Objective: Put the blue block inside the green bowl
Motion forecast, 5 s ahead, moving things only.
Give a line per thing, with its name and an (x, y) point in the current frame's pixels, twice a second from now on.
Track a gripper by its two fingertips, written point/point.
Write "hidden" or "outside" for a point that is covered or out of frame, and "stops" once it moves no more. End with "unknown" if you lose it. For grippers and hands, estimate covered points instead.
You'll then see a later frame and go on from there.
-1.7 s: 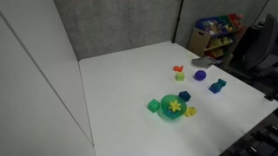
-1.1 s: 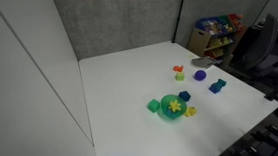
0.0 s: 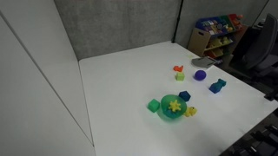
gripper: outside outside/(274, 85) (253, 83)/(241, 92) (233, 87)/(216, 92) (224, 80)/(207, 84) (220, 78)/(204, 82) (217, 79)/(202, 82) (219, 80)/(204, 83) (219, 79)/(203, 82) (215, 78)/(199, 81) (205, 83)/(191, 85)

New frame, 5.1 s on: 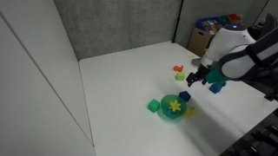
dark blue block: (185, 96) (185, 96) (185, 96) (185, 96) (185, 96) (183, 94) (178, 89) (176, 88) (179, 94) (182, 98) (182, 98)
gripper: (203, 84)/(189, 86) (202, 85)/(189, 87) (200, 87)/(188, 89) (195, 91)/(184, 93) (191, 93)/(180, 96) (186, 93)/(180, 94) (180, 85)/(173, 86) (180, 85)/(173, 87) (181, 93)/(174, 95) (185, 93)/(175, 96) (186, 90)/(174, 94)

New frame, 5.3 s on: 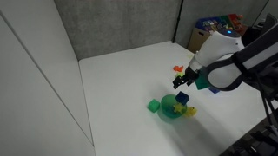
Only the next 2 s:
gripper: (187, 86)/(175, 89) (199, 73)/(186, 75) (212, 62)/(198, 64) (228, 47)/(214, 50) (246, 38)/(233, 40)

